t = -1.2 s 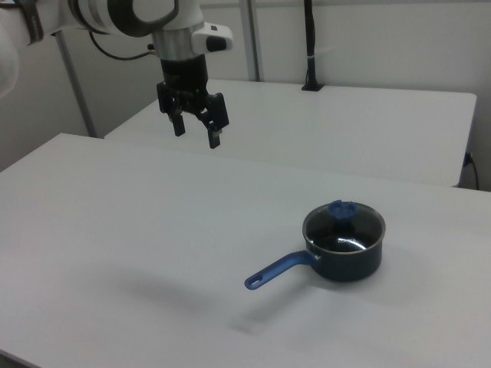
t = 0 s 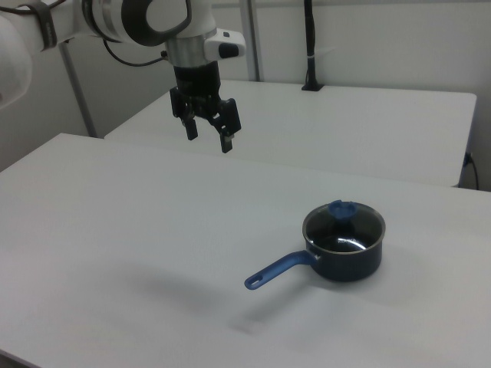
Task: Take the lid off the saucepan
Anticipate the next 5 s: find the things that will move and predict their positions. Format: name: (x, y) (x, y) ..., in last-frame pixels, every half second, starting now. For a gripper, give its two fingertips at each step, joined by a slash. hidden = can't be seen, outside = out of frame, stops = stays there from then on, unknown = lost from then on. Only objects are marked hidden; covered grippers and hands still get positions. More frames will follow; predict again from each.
glass lid with blue knob: (344, 226) (344, 226) (344, 226) (344, 226) (344, 226) (344, 226) (344, 226) (344, 225) (342, 224) (342, 218) (343, 211)
gripper: (227, 151)/(196, 139) (251, 142)/(220, 131) (277, 156)/(246, 143) (338, 192)/(302, 183) (363, 214)/(325, 205) (366, 220)/(330, 210) (365, 215)/(329, 206) (357, 211)/(322, 202) (358, 211)/(324, 202) (356, 214)/(330, 207) (356, 214)/(331, 207)

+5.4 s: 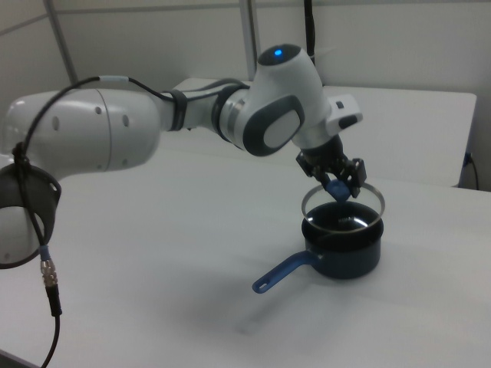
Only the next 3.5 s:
glass lid with blue knob: (343, 205) (261, 180) (215, 192) (187, 221) (181, 236) (179, 248) (183, 249) (187, 250)
gripper: (356, 195)/(331, 189) (276, 159)/(252, 156) (210, 173)/(187, 171) (196, 209)/(174, 208) (187, 230)/(166, 228) (188, 238)/(167, 236) (207, 219)/(180, 215) (203, 172)/(173, 166)

